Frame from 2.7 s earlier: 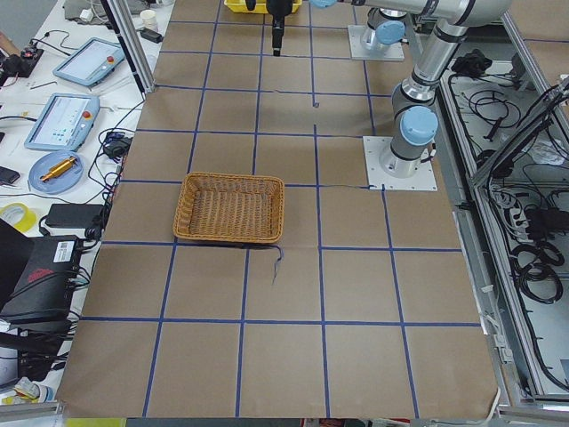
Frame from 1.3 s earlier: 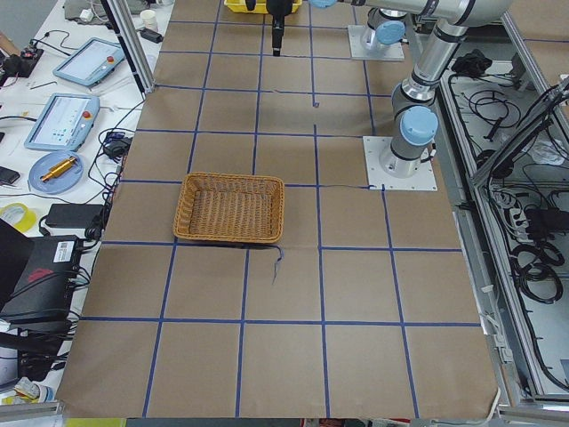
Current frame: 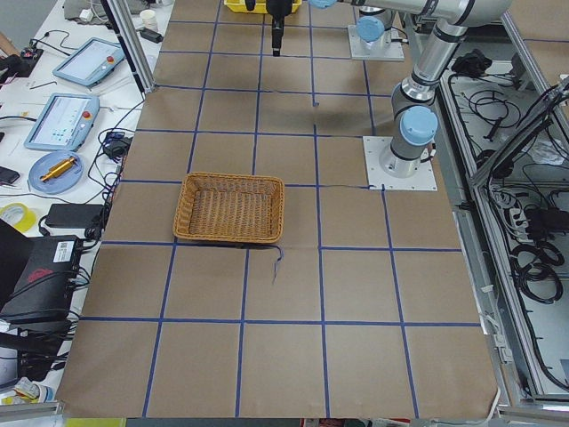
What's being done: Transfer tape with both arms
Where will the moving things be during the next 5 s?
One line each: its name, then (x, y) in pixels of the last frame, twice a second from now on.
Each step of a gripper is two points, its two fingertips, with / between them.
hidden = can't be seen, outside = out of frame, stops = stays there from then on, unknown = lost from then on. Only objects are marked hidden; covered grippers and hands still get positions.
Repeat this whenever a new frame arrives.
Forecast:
yellow tape roll: hidden hidden hidden hidden hidden hidden (251, 35) (256, 61) (260, 86) stops
left gripper: outside outside outside outside outside outside (246, 41)/(249, 36) (249, 67)/(253, 61) (253, 92)/(256, 87) outside outside
right gripper: (276, 56)/(276, 53) (275, 56)/(276, 53) (274, 55)/(275, 53) (275, 55)/(275, 52) (276, 55)/(276, 52) (275, 55)/(275, 52) (275, 56)/(275, 53) (276, 57)/(276, 54) (276, 58)/(276, 55) (270, 68)/(271, 65) (263, 81)/(265, 77)

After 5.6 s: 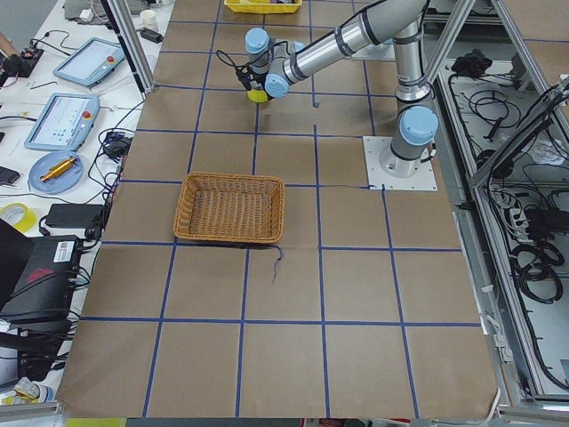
yellow tape roll: (260, 90) (244, 93) (229, 97) (230, 134) (231, 171) (232, 208) stops
right gripper: (254, 96)/(257, 92) (242, 101)/(243, 96) (229, 107)/(229, 101) (225, 134)/(227, 129) (221, 161)/(225, 158) (216, 188)/(223, 187) (240, 119)/(244, 118) (262, 64)/(263, 61) (274, 59)/(275, 56) stops

